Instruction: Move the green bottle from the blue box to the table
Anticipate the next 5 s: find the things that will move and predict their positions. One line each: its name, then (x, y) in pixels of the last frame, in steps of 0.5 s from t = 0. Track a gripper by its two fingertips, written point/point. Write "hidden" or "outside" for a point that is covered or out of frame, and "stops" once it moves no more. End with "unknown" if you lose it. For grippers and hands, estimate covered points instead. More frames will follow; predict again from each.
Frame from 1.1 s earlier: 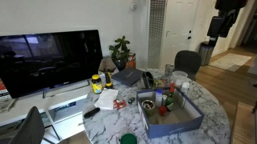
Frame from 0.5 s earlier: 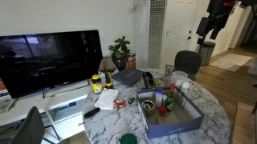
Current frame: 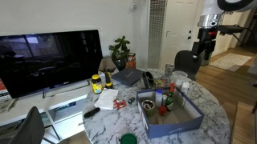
green bottle with red cap: (169, 102) (169, 102) (169, 102) (169, 102) (169, 102) (169, 102) (169, 102) (170, 102) (170, 98) (166, 78) (151, 67)
gripper: (205, 60)/(196, 63) (204, 64)/(194, 66) (191, 78)/(182, 85) (178, 85)/(169, 89) (178, 85)/(169, 89) (179, 88)/(170, 91) (175, 91)/(169, 93) (173, 93)/(169, 94) (173, 90)/(170, 92) (169, 65)/(166, 66) (155, 57)/(152, 58)

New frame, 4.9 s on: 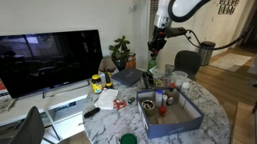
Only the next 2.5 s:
green bottle with red cap: (152, 66) (149, 78) (145, 84) (146, 87) stops
gripper: (156, 55)/(153, 57) (151, 68)/(148, 69) (147, 76)/(144, 77) (148, 81)/(145, 82) (149, 81)/(146, 83) (148, 74)/(141, 78)

